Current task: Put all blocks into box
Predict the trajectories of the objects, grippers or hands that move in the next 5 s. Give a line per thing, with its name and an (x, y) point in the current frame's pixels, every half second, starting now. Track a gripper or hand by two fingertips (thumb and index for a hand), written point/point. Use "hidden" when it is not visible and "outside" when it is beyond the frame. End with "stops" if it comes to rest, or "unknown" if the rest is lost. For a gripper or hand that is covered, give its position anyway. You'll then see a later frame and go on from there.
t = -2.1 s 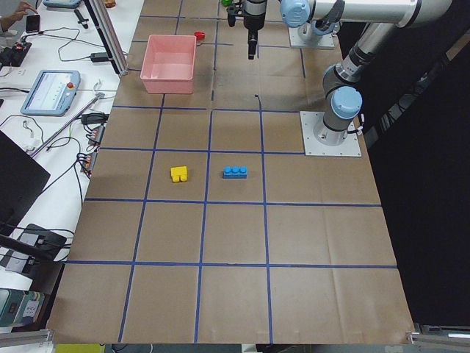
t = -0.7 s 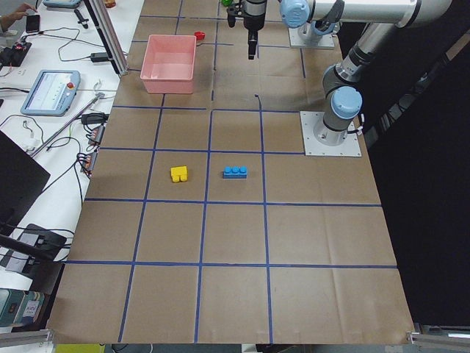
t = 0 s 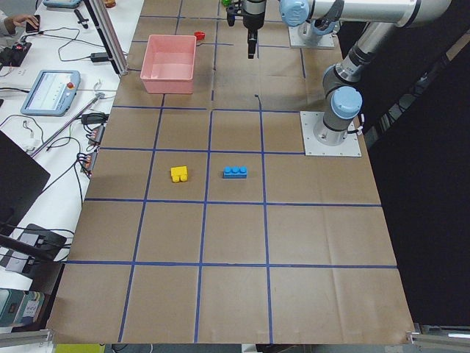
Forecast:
blue three-stud block: (235, 173) (235, 173) (235, 173) (235, 173) (235, 173) (235, 173) (234, 173) (234, 173) (217, 156) (201, 130) (188, 103)
person's right hand (as seen in image): (29, 24)/(38, 27) (28, 22)/(36, 26) (28, 20)/(36, 22) (29, 17)/(38, 18) (29, 14)/(40, 14) (26, 19)/(42, 19) outside outside outside outside outside
robot's left gripper: (251, 59)/(251, 43) (252, 60)/(252, 44) (251, 74)/(250, 59) (246, 105)/(244, 89) (230, 141)/(231, 124) (226, 169)/(229, 150) (231, 181)/(234, 164) (232, 179)/(233, 171) (216, 163)/(218, 156) (182, 123)/(185, 117) (163, 85)/(167, 80)

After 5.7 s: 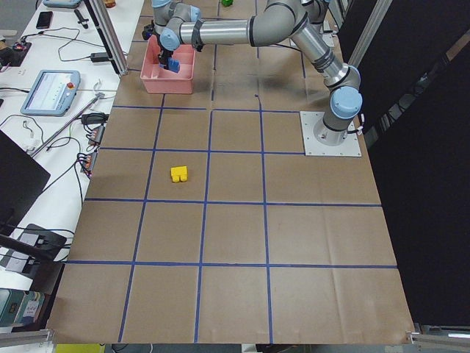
yellow block: (179, 174) (179, 174) (179, 174) (179, 174) (179, 174) (179, 174) (178, 172) (177, 169) (170, 146) (162, 105) (164, 84)
green block: (227, 1) (227, 1) hidden hidden hidden hidden hidden hidden (173, 37) hidden hidden
robot's left gripper: (168, 71)/(171, 67) (163, 73)/(170, 63) (157, 82)/(162, 69) (162, 111)/(168, 96) (171, 148)/(177, 131) (174, 180)/(178, 162) (177, 186)/(180, 169) (177, 183)/(180, 171) (168, 160)/(171, 148) (155, 111)/(160, 100) (157, 82)/(159, 72)
robot's right gripper: outside outside (231, 1)/outside (232, 3)/outside outside outside outside (176, 21)/(177, 13) (174, 47)/(175, 37) (174, 38)/(175, 28) (177, 14)/(176, 4)

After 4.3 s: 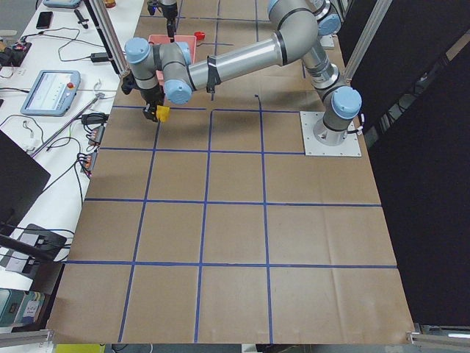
yellow block: (162, 113) (163, 92) (165, 70) hidden hidden hidden hidden hidden hidden hidden hidden
small red block: (199, 35) hidden hidden hidden hidden hidden (199, 35) (192, 26) (184, 15) (177, 29) (175, 45)
robot's left gripper: (158, 127)/(163, 116) (156, 90)/(159, 80) (160, 76)/(162, 67) (165, 74)/(168, 62) (171, 64)/(173, 51) (184, 48)/(186, 34) (204, 48)/(205, 33) (206, 47)/(207, 32) stops
robot's right gripper: (174, 45)/(175, 34) (175, 21)/(176, 11) (185, 15)/(183, 6) (198, 30)/(195, 22) (200, 38)/(197, 30) (203, 39)/(201, 33) (202, 37)/(201, 34) (196, 30)/(195, 27) (184, 15)/(184, 12) (177, 34)/(178, 31) (180, 52)/(181, 46)

